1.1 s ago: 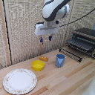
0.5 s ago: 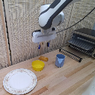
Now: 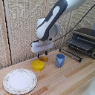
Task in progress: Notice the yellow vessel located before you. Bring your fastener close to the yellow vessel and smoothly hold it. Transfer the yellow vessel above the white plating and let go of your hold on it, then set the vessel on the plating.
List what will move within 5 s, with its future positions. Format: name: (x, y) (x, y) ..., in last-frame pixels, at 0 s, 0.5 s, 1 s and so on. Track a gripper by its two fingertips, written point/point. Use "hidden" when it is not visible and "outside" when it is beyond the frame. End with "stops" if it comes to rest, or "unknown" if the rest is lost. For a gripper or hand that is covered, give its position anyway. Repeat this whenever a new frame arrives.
yellow bowl: (38, 66) (38, 66) (37, 66) (36, 66) (34, 62) (32, 54) (24, 54) (19, 63) (19, 74) (20, 78) (20, 80)
gripper: (47, 54)/(40, 56) (46, 61)/(39, 64) (45, 64)/(38, 67) (42, 66)/(41, 66) (40, 62)/(40, 62) (38, 53)/(37, 53) (31, 51)/(30, 51) (24, 60)/(24, 60) (25, 71)/(25, 71) (26, 78)/(26, 78) (26, 75)/(25, 76)

